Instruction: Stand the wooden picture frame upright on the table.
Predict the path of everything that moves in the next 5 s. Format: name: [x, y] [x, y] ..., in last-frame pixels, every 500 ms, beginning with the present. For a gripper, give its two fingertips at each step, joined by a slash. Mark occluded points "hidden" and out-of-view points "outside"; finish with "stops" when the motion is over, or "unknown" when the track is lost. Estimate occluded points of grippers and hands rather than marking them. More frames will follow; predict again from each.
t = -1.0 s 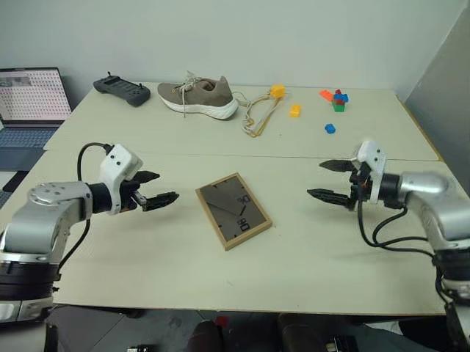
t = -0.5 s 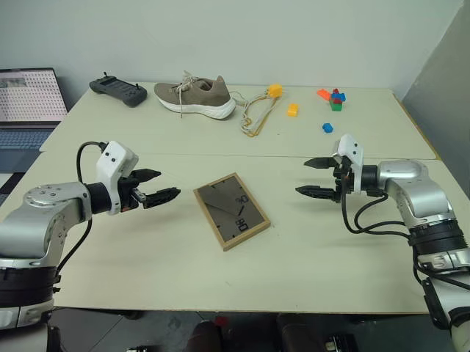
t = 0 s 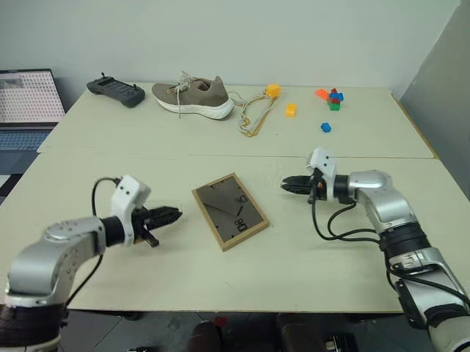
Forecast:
wooden picture frame: [232, 210] [232, 210] [228, 212] [221, 211] [229, 194] [244, 168] [249, 159] [254, 158] [259, 166] [264, 174] [267, 180]
left gripper: [178, 210]/[182, 213] [211, 232]/[209, 235] [224, 229]/[220, 235] [225, 225]/[225, 231] [226, 208]/[224, 214] [239, 182]/[234, 188] [242, 174]/[237, 180] [245, 173]/[241, 179] [249, 178]/[243, 185] [252, 184]/[246, 191] [258, 192]/[251, 198]
right gripper: [282, 180]/[281, 186] [266, 196]/[267, 198] [255, 204]/[257, 206] [257, 205]/[259, 207] [270, 173]/[270, 178] [268, 136]/[264, 146] [261, 134]/[255, 152] [259, 143]/[254, 161] [271, 159]/[266, 152] [283, 175]/[277, 144] [281, 172]/[277, 159]

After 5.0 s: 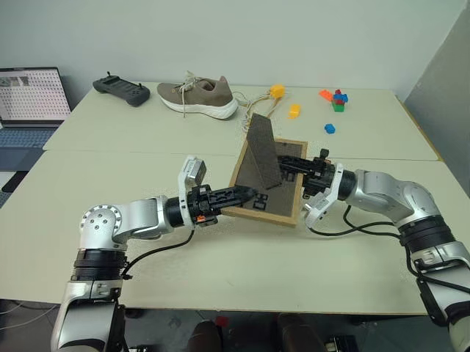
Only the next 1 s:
left gripper: [258, 192]/[251, 198] [235, 186]/[240, 198] [211, 187]/[230, 205]
right gripper: [281, 172]/[277, 159] [277, 176]/[273, 171] [269, 187]/[265, 188]

